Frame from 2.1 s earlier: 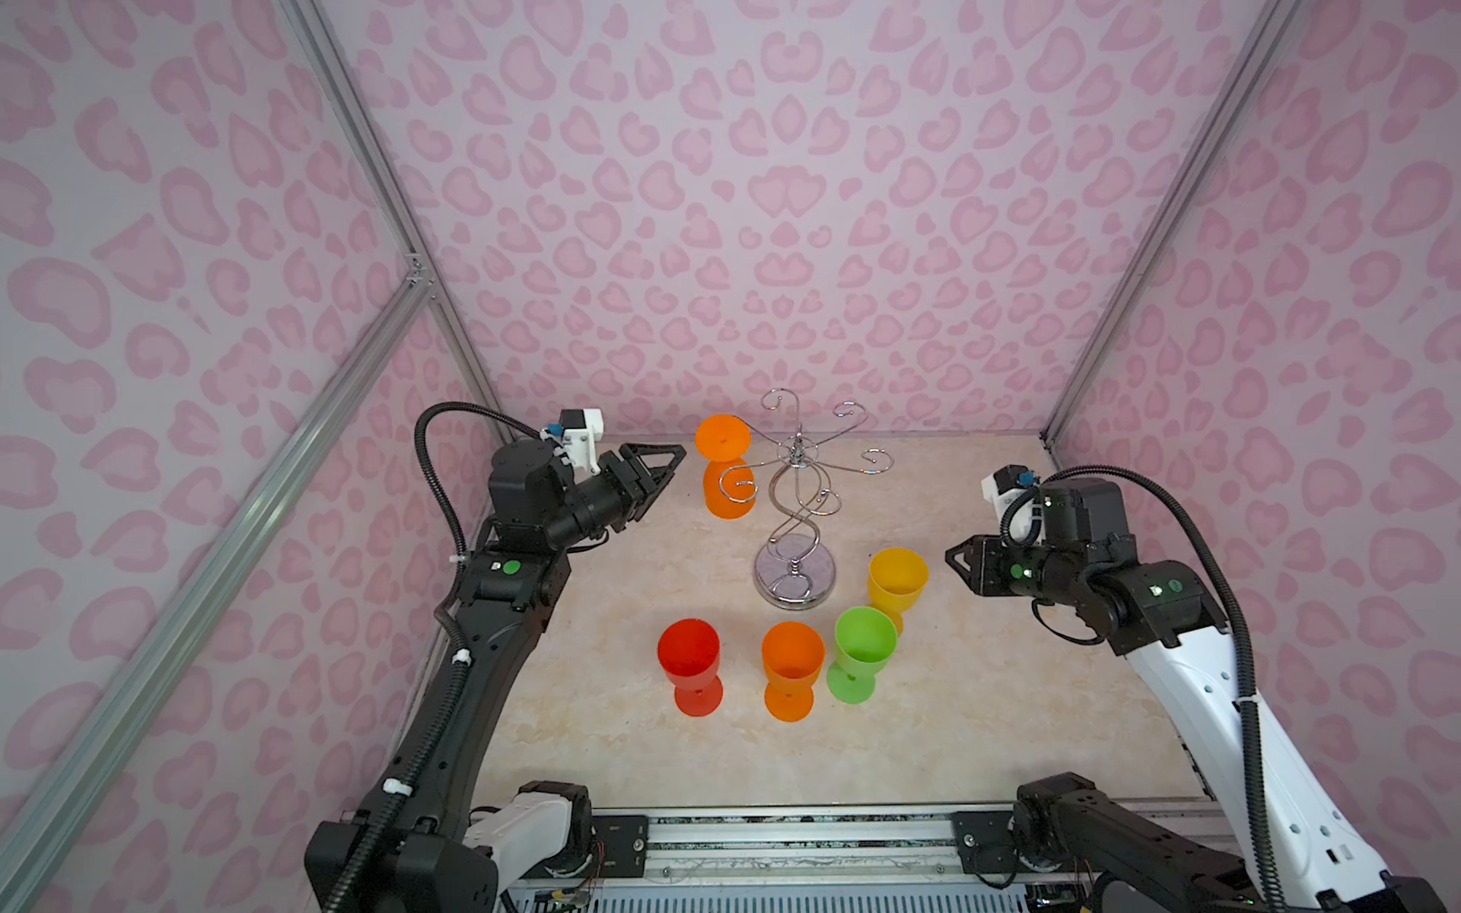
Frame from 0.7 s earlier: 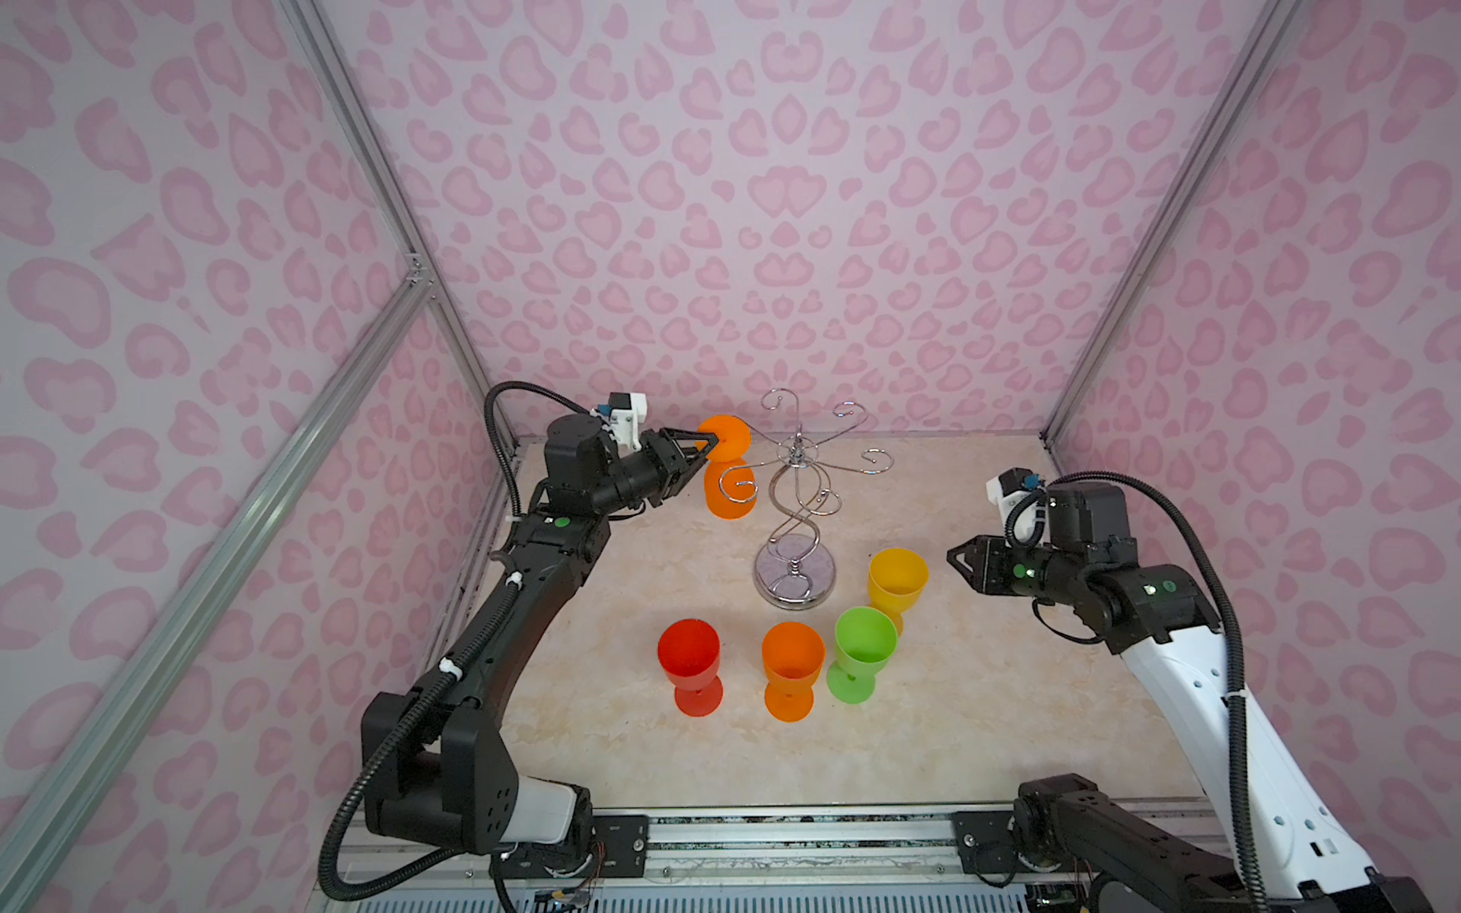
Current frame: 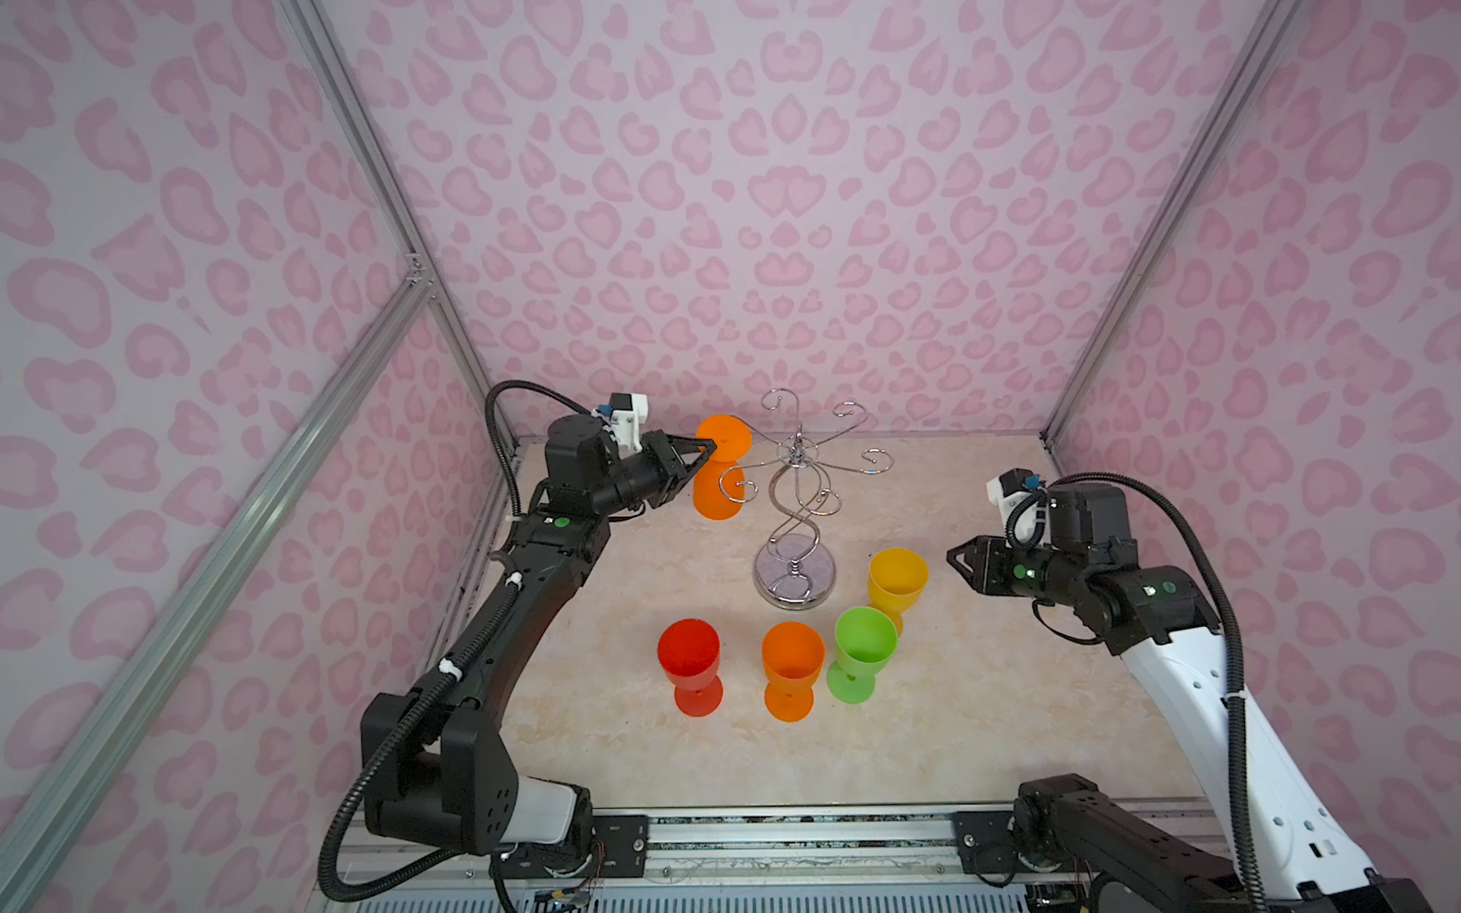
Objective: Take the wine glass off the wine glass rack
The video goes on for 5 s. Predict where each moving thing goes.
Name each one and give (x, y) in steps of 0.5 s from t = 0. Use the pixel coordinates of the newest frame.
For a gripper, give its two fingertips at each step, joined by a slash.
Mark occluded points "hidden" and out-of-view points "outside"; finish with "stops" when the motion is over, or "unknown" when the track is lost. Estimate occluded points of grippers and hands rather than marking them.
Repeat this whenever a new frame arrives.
orange plastic wine glass: (721, 468) (717, 463) (715, 458) (715, 451) (720, 445) (733, 452) (727, 469) (689, 491) (646, 443) (753, 404) (844, 400)
robot's left gripper: (713, 449)/(716, 445) (712, 450)/(713, 448) (706, 444)/(706, 442) (703, 440)/(703, 438) (708, 423)/(709, 421) (730, 431)/(730, 429) (719, 456)/(719, 454) (677, 484)/(678, 482) (628, 458)/(628, 458) (709, 429)/(707, 430) (783, 420)/(781, 420)
robot's right gripper: (949, 556)/(964, 557) (948, 557)/(963, 559) (944, 556)/(958, 557) (944, 555)/(959, 556) (948, 556)/(962, 558) (947, 557)/(961, 559) (945, 557)/(959, 559) (946, 555)/(960, 557) (957, 529)/(970, 530) (952, 482)/(961, 482) (965, 438)/(951, 430)

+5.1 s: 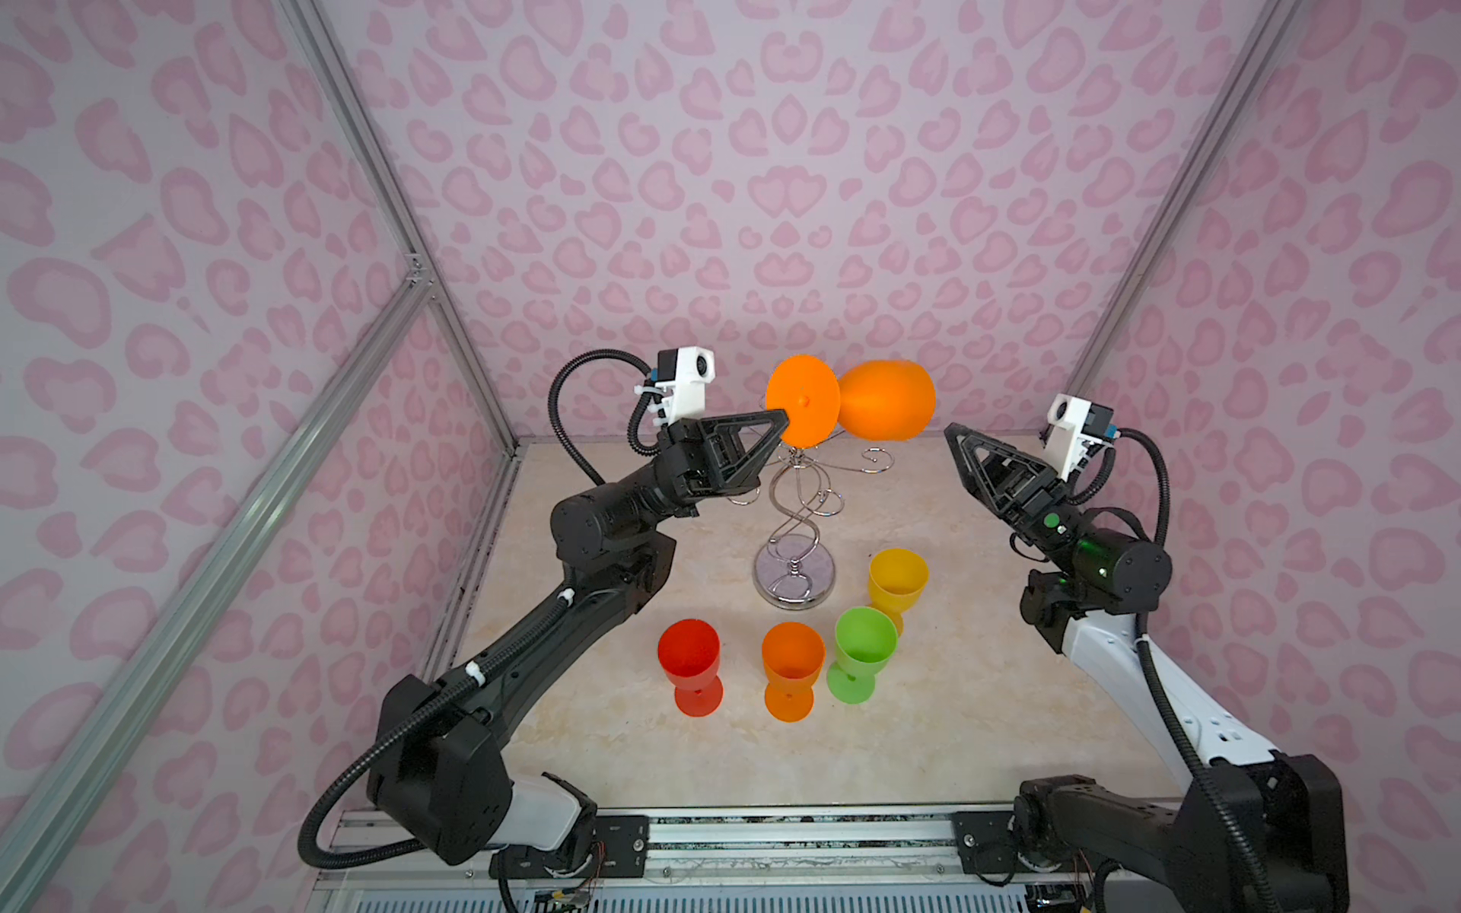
orange plastic wine glass: (856, 399) (879, 408) (896, 417) (924, 408) (959, 395) (944, 452) (929, 508) (910, 538) (901, 536) (891, 533) (881, 527)
robot's left gripper: (788, 419)/(785, 419) (806, 420)/(803, 419) (824, 426)/(821, 426) (833, 418)/(819, 412) (850, 445)/(817, 434) (847, 471)/(825, 480) (838, 486)/(828, 501) (835, 492)/(828, 508) (832, 498)/(827, 515) stops
robot's right gripper: (969, 437)/(952, 427) (971, 439)/(950, 425) (958, 439)/(945, 430) (963, 443)/(962, 442) (1015, 392)/(1015, 392) (989, 467)/(990, 467) (924, 510)/(924, 510) (896, 522)/(896, 522) (886, 516)/(892, 516) (880, 512)/(891, 511) (886, 501)/(899, 500)

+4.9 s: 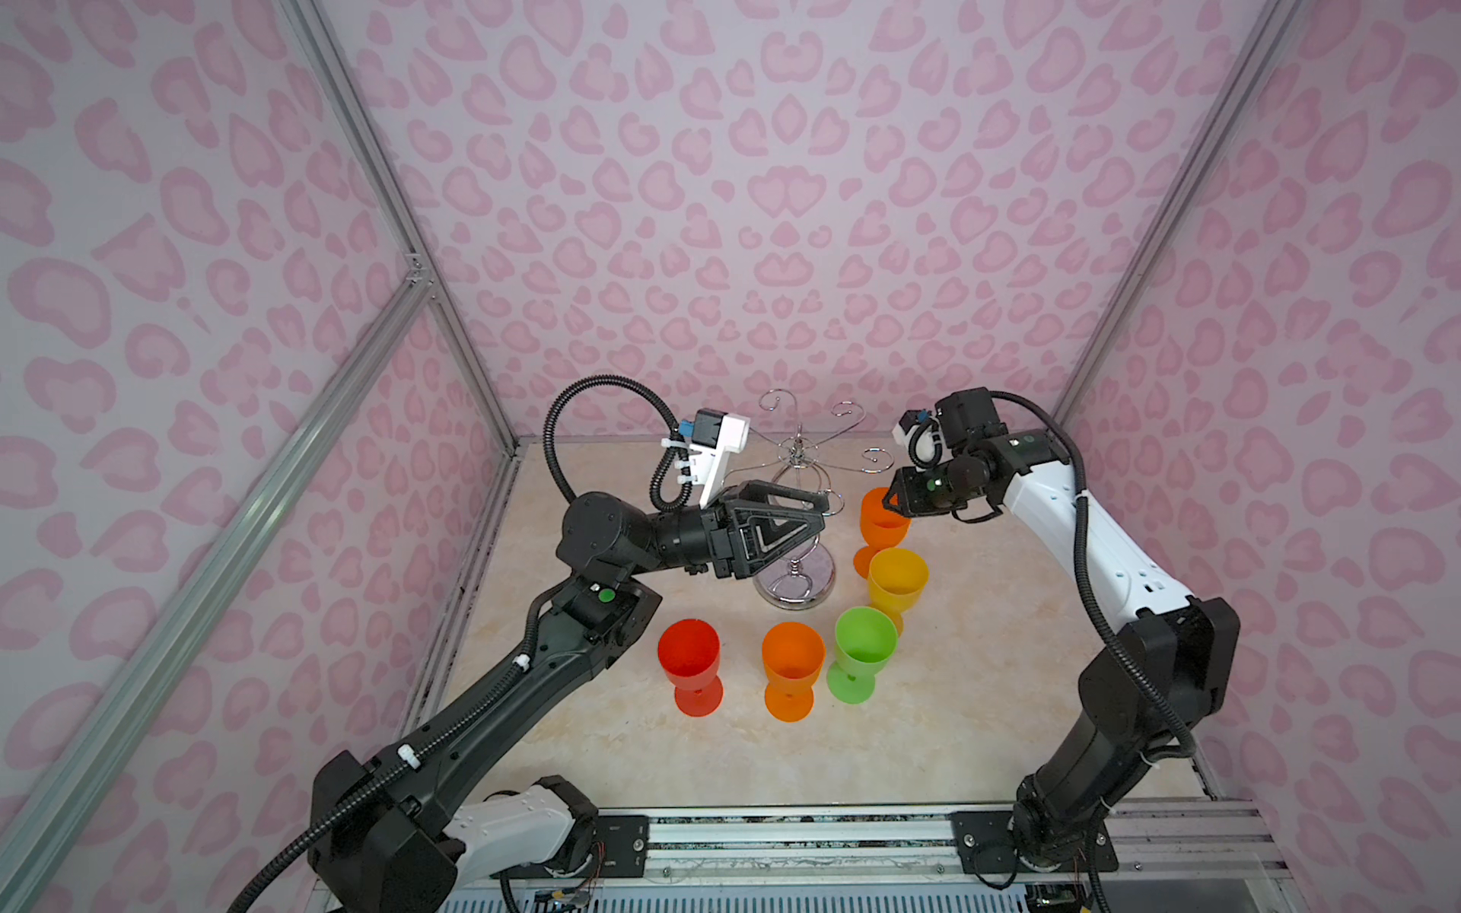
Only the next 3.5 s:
robot's left gripper: (827, 504)/(822, 523) (754, 473)/(770, 505) (570, 497)/(628, 492) (545, 543)/(599, 533) (548, 564)/(605, 553) stops
robot's right gripper: (884, 504)/(897, 503) (953, 483)/(968, 483) (1033, 495)/(1058, 500) (1037, 511)/(1062, 518) (1009, 544)/(1032, 549) (987, 558)/(1009, 562) (977, 552)/(1036, 564) (977, 551)/(1036, 564)

